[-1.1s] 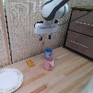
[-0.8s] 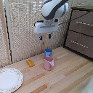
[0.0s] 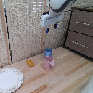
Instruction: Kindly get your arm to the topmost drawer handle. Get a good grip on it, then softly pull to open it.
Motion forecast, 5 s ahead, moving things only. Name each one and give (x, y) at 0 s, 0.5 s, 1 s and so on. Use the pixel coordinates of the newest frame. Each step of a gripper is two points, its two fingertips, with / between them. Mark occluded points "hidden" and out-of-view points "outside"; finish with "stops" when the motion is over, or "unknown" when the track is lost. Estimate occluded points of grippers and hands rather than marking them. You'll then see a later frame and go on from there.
gripper: (54, 28)/(47, 31) (55, 26)/(49, 31) (57, 27)/(51, 33) (58, 28)/(52, 35) (61, 28)/(56, 35) (65, 27)/(61, 35) (67, 26)/(63, 35) (67, 24)/(64, 33) (72, 23)/(69, 32) (80, 21)/(76, 30) (87, 19)/(83, 27)

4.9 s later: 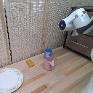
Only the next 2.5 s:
brown fabric drawer with light handle: (83, 23) (83, 23) (83, 23) (82, 24) (80, 25) (77, 27)
gripper: (86, 19)/(82, 28) (89, 20)/(85, 28) (88, 23)/(84, 30) (86, 24)/(85, 26) (79, 26)/(79, 27) (76, 27)/(76, 28)

